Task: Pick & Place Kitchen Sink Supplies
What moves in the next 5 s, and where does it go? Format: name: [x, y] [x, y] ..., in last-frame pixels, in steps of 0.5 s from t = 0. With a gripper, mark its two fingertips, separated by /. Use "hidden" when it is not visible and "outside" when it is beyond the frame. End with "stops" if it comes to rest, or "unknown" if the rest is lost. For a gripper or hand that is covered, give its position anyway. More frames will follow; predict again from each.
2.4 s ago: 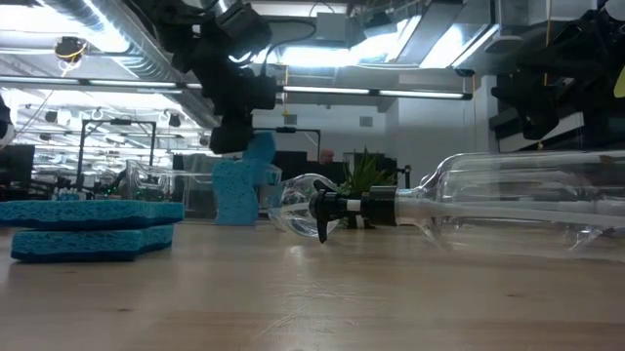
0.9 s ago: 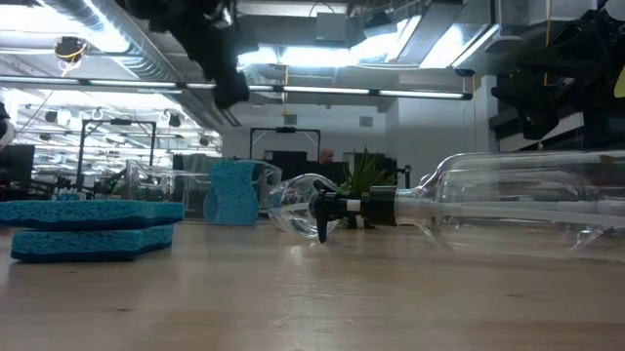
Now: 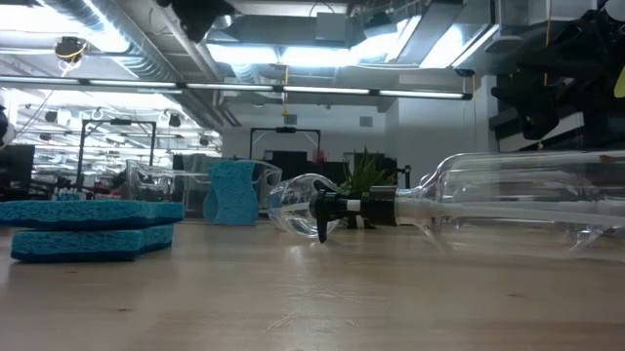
blue sponge: [88, 214] [88, 214] [88, 214] [91, 206] [94, 205] [99, 203] [98, 210] [93, 214] [92, 214] [85, 214] [131, 175]
robot's left gripper: [232, 12]/outside [179, 67]/[169, 52] [151, 149]/[138, 137] [141, 211]/[127, 203] [145, 211]/[139, 207] [145, 210]/[145, 210] [151, 212]/[144, 207] [163, 202]/[151, 194] [156, 204]/[145, 196] [142, 215]/[130, 204] [138, 211]/[138, 210]

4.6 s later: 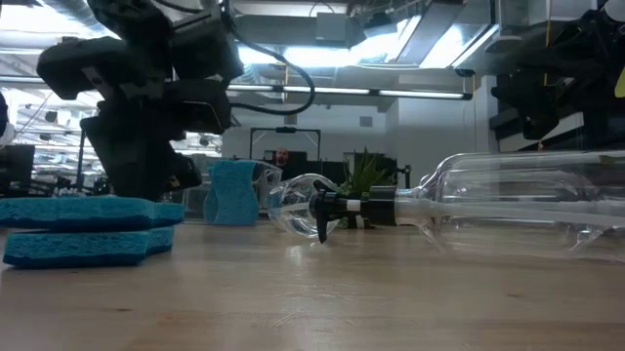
blue sponge: [84, 214] [139, 169] [193, 125] [228, 98] [242, 89] [217, 133] [221, 174] [222, 180] [223, 186] [225, 192] [225, 192]
blue sponge: [89, 247] [97, 244] [105, 242] stops
robot's left gripper: [143, 216]/[131, 205] [135, 209]/[135, 209] [189, 142]/[189, 142] [228, 83]/[228, 83] [224, 81]/[224, 81] [212, 111]/[212, 111] [222, 146]/[222, 146] [232, 161]/[232, 162] [237, 157]/[236, 162] [243, 127]/[245, 134] [254, 74]/[251, 66]

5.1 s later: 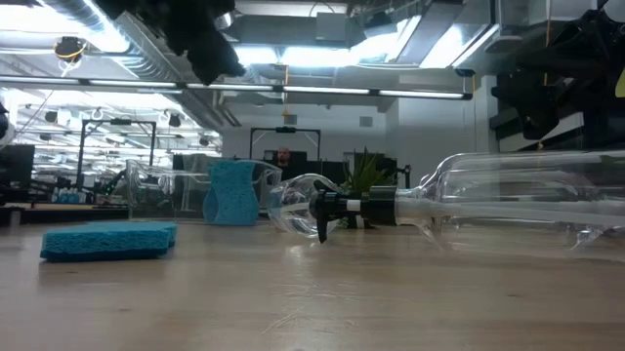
blue sponge: [108, 241] [108, 241] [108, 241] [108, 241] [107, 237] [114, 210] [170, 160] [226, 110] [234, 170] [229, 181] [220, 193]
robot's left gripper: [241, 75]/[237, 64] [176, 120]/[163, 105] [146, 185]/[136, 174] [147, 207]/[135, 199] [139, 247]/[129, 242] [157, 190]/[157, 190] [215, 85]/[215, 85] [221, 97]/[221, 98] [237, 149]/[237, 150] [233, 151]/[232, 155] [235, 112]/[238, 117]

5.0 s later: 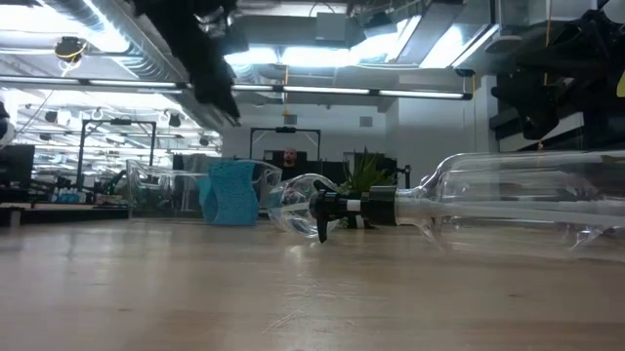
clear plastic bin: hidden hidden hidden hidden hidden hidden hidden hidden [44, 154] [92, 168] [130, 183]
robot's left gripper: [235, 112]/[238, 117] [248, 82]/[244, 76] [257, 99]/[247, 92] [180, 72]/[162, 51] outside outside outside outside [21, 149]/[20, 149] [175, 195]/[175, 195] [286, 134]/[286, 134]

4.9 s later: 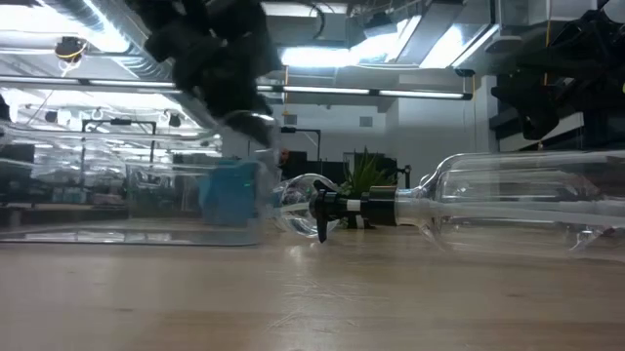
clear plastic bin: [129, 183] [135, 183] [135, 183] [135, 183] [135, 183] [135, 183] [135, 183] [130, 183] [110, 182] [98, 181] [97, 181]
clear pump bottle: [305, 205] [308, 205] [308, 205] [308, 205] [308, 205] [308, 205] [308, 205] [300, 205] [264, 204] [249, 203] [252, 203]
robot's left gripper: [276, 146]/[276, 146] [319, 78]/[319, 78] [353, 11]/[353, 11] [369, 32]/[369, 32] [370, 92]/[369, 92] [372, 112]/[369, 110] [373, 147]/[376, 142] [332, 188]/[335, 186] [292, 184]/[294, 182] [259, 165]/[255, 165] [301, 159]/[298, 158]

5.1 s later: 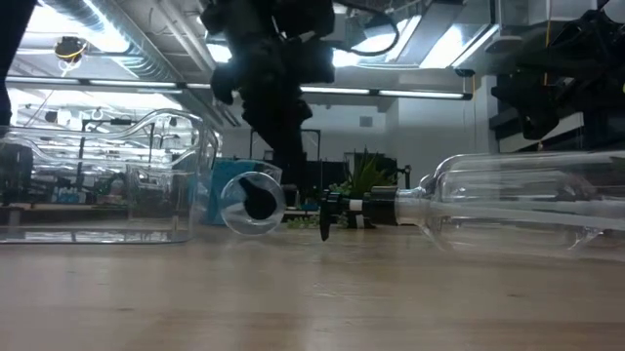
clear plastic bin: [97, 181] [97, 181] [97, 181] [97, 181] [97, 181] [97, 181] [97, 181] [97, 181] [97, 181] [97, 181] [82, 181]
clear pump bottle: [253, 203] [244, 203] [247, 203] [251, 203] [247, 203] [261, 204] [282, 204] [267, 204] [251, 203] [246, 203] [234, 203]
robot's left gripper: [299, 169]/[295, 168] [288, 176]/[287, 174] [230, 166]/[230, 165] [290, 170]/[290, 170] [244, 148]/[244, 148] [247, 182]/[247, 182] [367, 154]/[367, 154] [339, 103]/[338, 102] [339, 117]/[327, 110] [271, 127]/[256, 115] [217, 154]/[202, 147]

